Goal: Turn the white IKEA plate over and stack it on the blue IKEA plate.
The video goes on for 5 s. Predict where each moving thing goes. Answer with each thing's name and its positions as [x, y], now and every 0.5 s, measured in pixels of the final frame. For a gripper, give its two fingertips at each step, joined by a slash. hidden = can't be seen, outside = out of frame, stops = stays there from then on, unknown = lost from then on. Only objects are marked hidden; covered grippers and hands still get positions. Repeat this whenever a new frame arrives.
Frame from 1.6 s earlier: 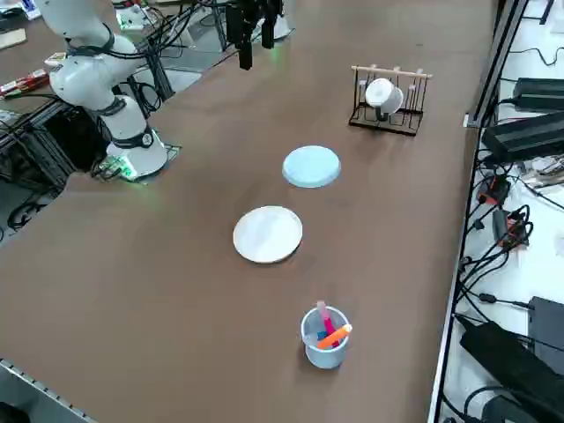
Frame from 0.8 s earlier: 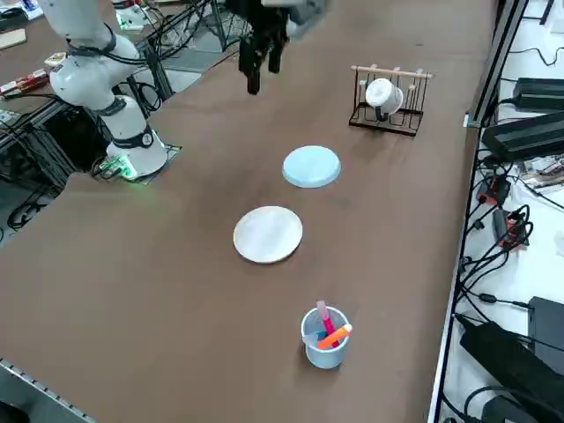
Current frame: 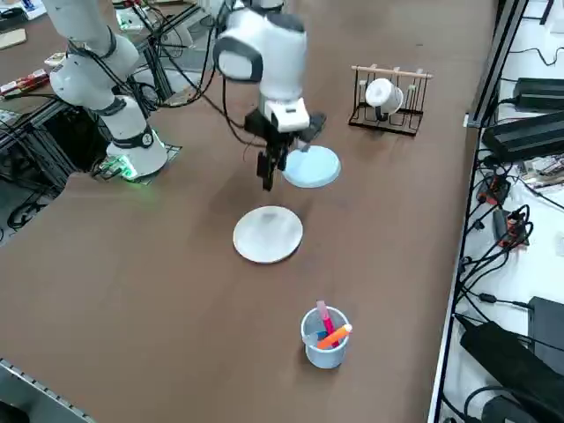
white plate: [268, 234] [268, 234] [268, 234] [268, 234] [265, 231] [260, 227] [270, 183] [285, 124] [296, 118] [307, 113] [316, 109]
gripper: [267, 189]/[282, 170] [268, 209]/[280, 190] [268, 218]/[278, 202] [267, 220]/[275, 208] [271, 214]/[272, 213] [270, 207]/[270, 206] [283, 150]/[283, 149] [293, 93]/[293, 93] [300, 77]/[300, 76] [303, 88]/[302, 87] [295, 95]/[295, 95]

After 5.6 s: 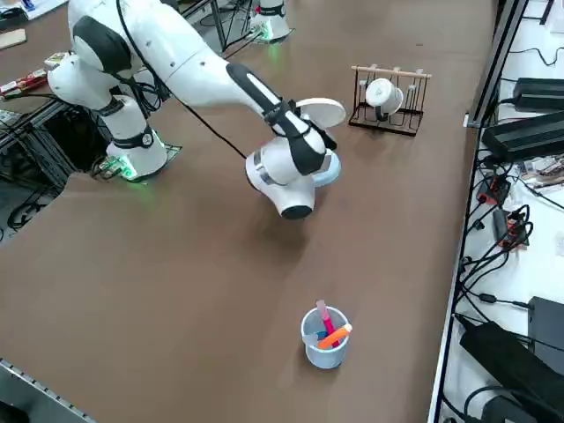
white plate: [316, 114] [313, 122] [310, 131] [311, 137] [311, 145] [311, 155] [311, 160] [311, 164] stops
gripper: [294, 105]/[294, 105] [290, 114]/[290, 114] [288, 124]/[288, 123] [288, 133]/[287, 132] [291, 143]/[288, 141] [295, 158]/[285, 151] [299, 184]/[277, 166] [293, 215]/[269, 195] [300, 217]/[281, 188] [308, 193]/[304, 160] [300, 179]/[308, 156]

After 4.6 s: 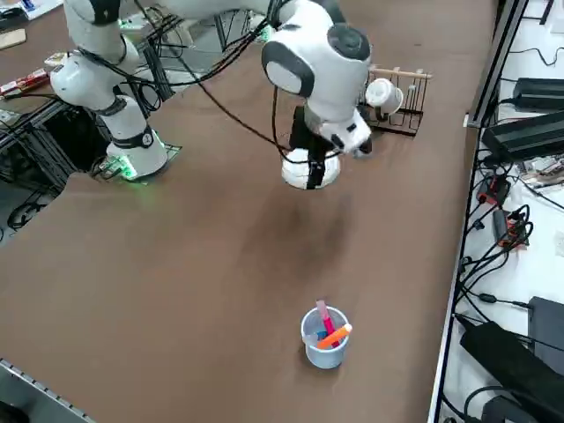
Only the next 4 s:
gripper: [310, 188]/[310, 158] [295, 178]/[304, 156] [291, 166]/[302, 147] [292, 168]/[303, 150] [292, 171]/[302, 152] [298, 161]/[308, 142] [305, 127]/[318, 107] [285, 62]/[301, 41] [283, 42]/[301, 21]

